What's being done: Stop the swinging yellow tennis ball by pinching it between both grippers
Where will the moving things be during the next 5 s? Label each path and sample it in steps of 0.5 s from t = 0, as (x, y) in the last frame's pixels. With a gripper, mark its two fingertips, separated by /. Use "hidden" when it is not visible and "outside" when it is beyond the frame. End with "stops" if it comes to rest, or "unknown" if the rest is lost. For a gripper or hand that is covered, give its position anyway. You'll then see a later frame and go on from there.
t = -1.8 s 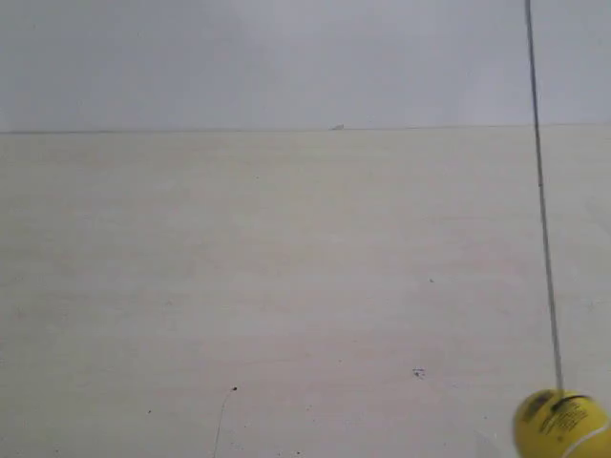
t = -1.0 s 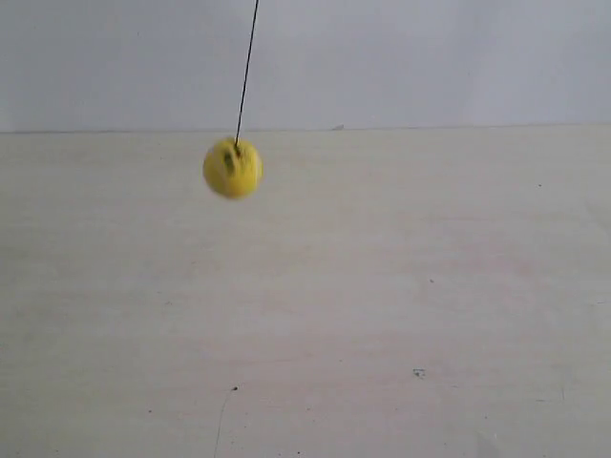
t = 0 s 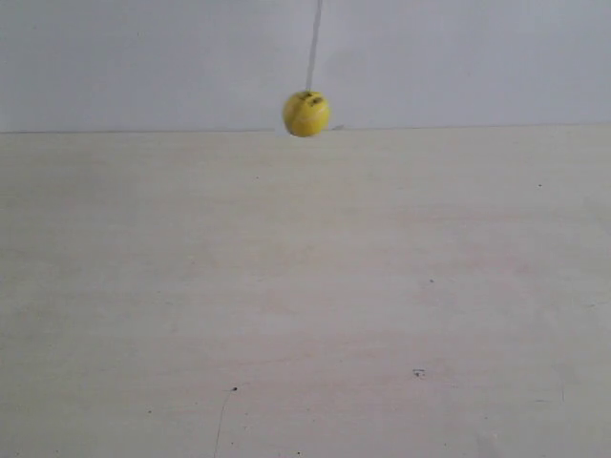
yellow tennis ball: (306, 114) (345, 139) (384, 164) (380, 169) (347, 161) (313, 152) (286, 186) (319, 195) (365, 227) (368, 251) (370, 235)
robot's left gripper: outside outside (124, 159)/(126, 161) (157, 212)/(159, 214) (182, 241)/(184, 242) (229, 270)/(231, 273) (224, 271)/(226, 274) (225, 246)/(227, 249) (221, 221)/(223, 224) (261, 221)/(263, 224) (270, 226)/(272, 229)
robot's right gripper: outside outside (584, 176)/(584, 176) (508, 224)/(508, 224) (458, 265)/(458, 265) (452, 244)/(452, 244) (437, 267)/(437, 267) (428, 257)/(428, 257) (422, 250)/(422, 250) (420, 240)/(420, 240) (415, 244)/(415, 244)

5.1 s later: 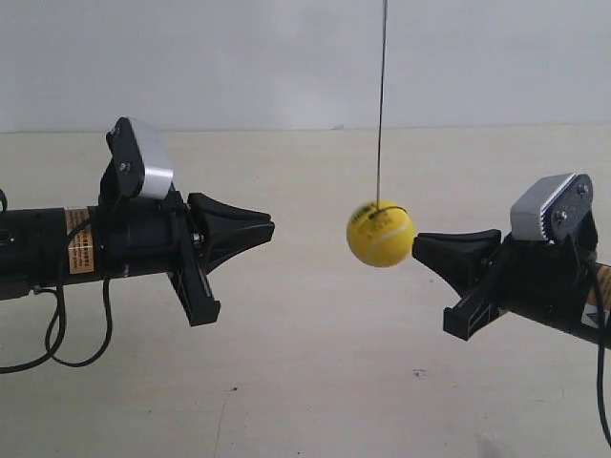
yellow tennis ball: (380, 234) (322, 332) (314, 311) (300, 299) (343, 286) (341, 253) (328, 246) (326, 247) (324, 250) (331, 272) (344, 305)
robot's left gripper: (270, 226)/(272, 229) (273, 228)/(275, 231) (296, 242)/(297, 246) (300, 252)/(302, 256) (309, 278)/(310, 282) (318, 274)/(319, 278) (318, 271)/(319, 275) (305, 262)/(306, 266) (292, 237)/(294, 241) (292, 237)/(293, 241) (278, 243)/(280, 246)
robot's right gripper: (414, 244)/(414, 244) (406, 255)/(406, 255) (402, 261)/(402, 261) (401, 262)/(401, 262) (396, 272)/(396, 272) (395, 269)/(395, 269) (350, 270)/(350, 270) (355, 266)/(355, 266) (356, 266)/(356, 266) (356, 265)/(356, 265) (362, 264)/(362, 264)

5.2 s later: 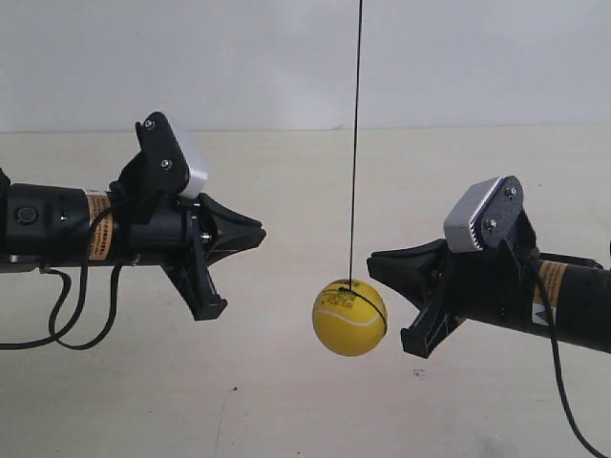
yellow tennis ball: (349, 318) (337, 290) (329, 274) (341, 300) (339, 286) (337, 285) (341, 296) (332, 288) (333, 315) stops
robot's left gripper: (260, 232)/(262, 236) (237, 215)/(239, 218) (237, 216)/(239, 219) (270, 233)/(271, 237) (285, 264)/(287, 268) (281, 249)/(282, 253) outside outside stops
robot's right gripper: (370, 265)/(370, 265) (398, 249)/(398, 249) (392, 258)/(392, 258) (380, 267)/(380, 267) (378, 273)/(378, 273) (377, 249)/(377, 249) (483, 74)/(483, 74) outside outside stops

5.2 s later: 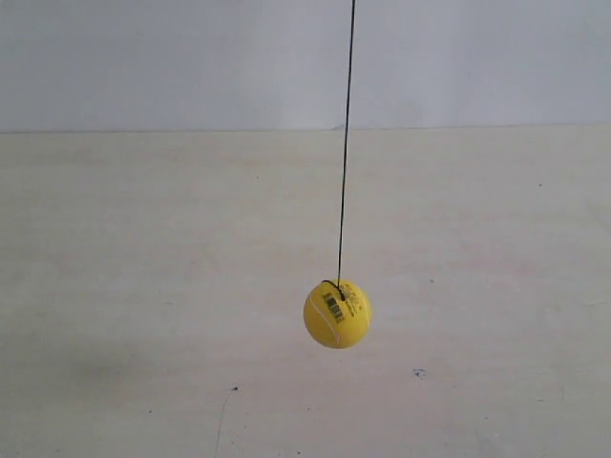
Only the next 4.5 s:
yellow tennis ball: (337, 314) (338, 315) (333, 307) (336, 317) (340, 323) (340, 318) (344, 323) (346, 326) (333, 322) (347, 319)

